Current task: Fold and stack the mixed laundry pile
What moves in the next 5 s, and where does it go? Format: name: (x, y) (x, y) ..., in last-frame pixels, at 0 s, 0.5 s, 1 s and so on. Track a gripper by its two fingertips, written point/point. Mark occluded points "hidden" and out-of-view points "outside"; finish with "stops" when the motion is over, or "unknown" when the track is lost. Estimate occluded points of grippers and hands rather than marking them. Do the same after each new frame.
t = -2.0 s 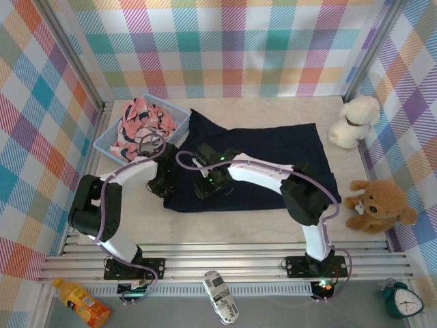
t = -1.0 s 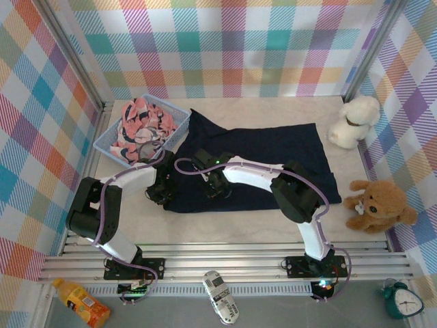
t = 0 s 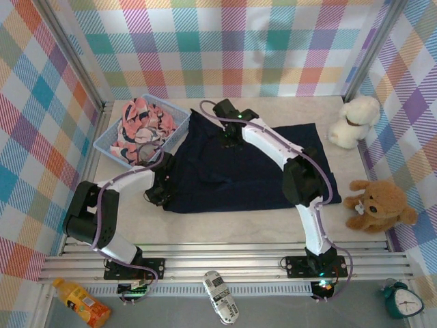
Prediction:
navy T-shirt: (251, 168) (251, 168) (251, 169) (250, 169) (249, 170) (249, 170) (249, 175) (250, 180) stops
robot's left gripper: (165, 201)/(168, 199) (169, 191)/(172, 188) (175, 201)/(177, 200) (174, 201)/(177, 200) (169, 203)/(176, 198) (187, 190)/(192, 187) (187, 206)/(194, 203) (199, 155)/(216, 146) (206, 141)/(218, 134) (213, 147)/(217, 144) (217, 144)/(217, 144)
robot's right gripper: (225, 143)/(232, 141) (207, 179)/(219, 173) (204, 184)/(216, 177) (216, 175)/(216, 174) (228, 154)/(242, 154) (263, 184)/(272, 185) (278, 204)/(287, 207) (265, 155)/(288, 163) (293, 139)/(314, 150) (311, 138)/(331, 151) (314, 136)/(334, 149)

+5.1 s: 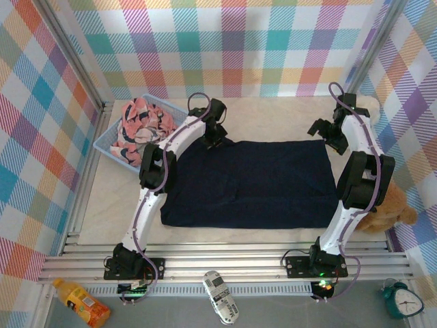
robot's left gripper: (219, 144)/(219, 144) (229, 149)/(243, 137) (191, 129)/(199, 120) (200, 128)/(207, 120) (200, 125)/(204, 120) (202, 123)/(202, 123) (204, 120)/(204, 120) (208, 121)/(215, 113) (204, 130)/(212, 122) (207, 125)/(207, 125) (206, 122)/(206, 122)
robot's right gripper: (313, 136)/(333, 149) (312, 136)/(332, 149) (312, 136)/(332, 149) (312, 137)/(332, 149) (312, 138)/(333, 150) (313, 133)/(332, 145) (312, 135)/(326, 145) (313, 136)/(323, 143) (316, 140)/(317, 140) (315, 141)/(316, 141) (318, 135)/(318, 136)

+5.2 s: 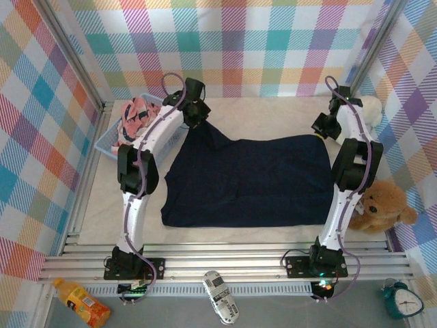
navy T-shirt: (250, 180) (250, 183) (251, 189) (251, 196) (251, 196) (249, 179) (249, 173) (249, 172) (248, 172) (247, 172) (246, 167)
robot's left gripper: (204, 118)/(204, 118) (199, 140)/(199, 140) (184, 173)/(186, 171) (177, 169)/(191, 158) (187, 171)/(191, 168) (183, 160)/(188, 157) (184, 145)/(199, 136) (192, 171)/(206, 161) (190, 171)/(205, 161) (188, 170)/(204, 161) (186, 170)/(203, 162)
robot's right gripper: (318, 135)/(319, 135) (320, 144)/(320, 144) (324, 168)/(324, 168) (324, 166)/(338, 177) (319, 169)/(328, 175) (317, 157)/(323, 162) (309, 141)/(318, 147) (323, 148)/(332, 153) (323, 154)/(329, 157) (324, 153)/(325, 154) (322, 137)/(328, 141)

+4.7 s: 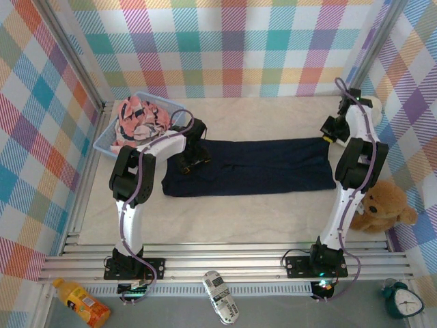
navy T-shirt: (247, 167) (245, 166) (244, 165) (244, 165) (244, 165) (244, 165) (244, 166) (244, 166) (249, 163) (259, 180) (259, 181)
robot's left gripper: (188, 170)/(203, 162) (187, 167)/(205, 159) (190, 173)/(209, 166) (169, 169)/(182, 160) (167, 181)/(179, 173) (174, 177)/(180, 172) (175, 176)/(176, 176) (171, 177)/(184, 168) (206, 172)/(217, 166) (220, 139)/(235, 131) (219, 154)/(234, 145)
robot's right gripper: (328, 139)/(328, 140) (320, 142)/(329, 149) (298, 154)/(307, 159) (228, 164)/(235, 167) (204, 179)/(213, 181) (207, 172)/(208, 173) (220, 169)/(220, 170) (240, 161)/(252, 163) (271, 161)/(282, 163) (260, 188)/(273, 192) (265, 159)/(275, 164)

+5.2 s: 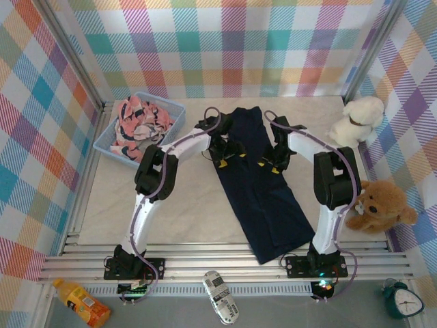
navy T-shirt: (259, 182) (245, 171) (231, 162) (231, 162) (234, 163) (235, 165) (234, 166) (234, 169) (234, 170) (237, 164) (241, 162)
robot's left gripper: (225, 163)/(241, 155) (217, 132)/(232, 121) (208, 151)/(227, 140) (209, 171)/(228, 162) (211, 171)/(229, 161) (208, 175)/(229, 165) (201, 201)/(223, 193) (200, 203)/(223, 197) (216, 199)/(216, 199) (216, 218)/(221, 217) (221, 163)/(236, 158)
robot's right gripper: (263, 165)/(273, 170) (254, 160)/(266, 168) (244, 179)/(255, 182) (246, 208)/(251, 209) (257, 213)/(257, 213) (260, 220)/(270, 222) (257, 225)/(262, 226) (259, 226)/(270, 230) (252, 159)/(257, 162) (253, 142)/(259, 145) (258, 146)/(268, 150)

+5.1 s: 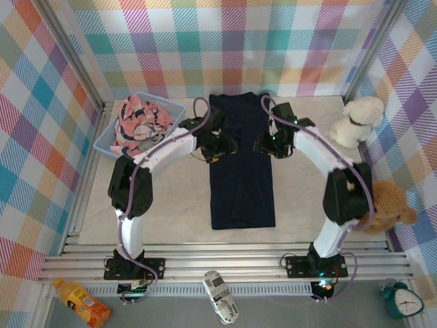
robot's left gripper: (218, 158)/(232, 152) (222, 146)/(233, 140) (220, 150)/(232, 145) (220, 150)/(232, 144) (219, 150)/(232, 144) (213, 145)/(233, 136) (197, 177)/(216, 168) (200, 223)/(214, 217) (214, 228)/(219, 225) (212, 225)/(212, 225) (218, 203)/(218, 203)
robot's right gripper: (257, 150)/(267, 153) (237, 209)/(246, 207) (228, 214)/(237, 211) (235, 212)/(236, 212) (235, 220)/(236, 220) (225, 217)/(247, 211) (263, 221)/(281, 225) (262, 224)/(273, 228) (264, 223)/(271, 225) (268, 225)/(268, 225) (268, 216)/(269, 216)

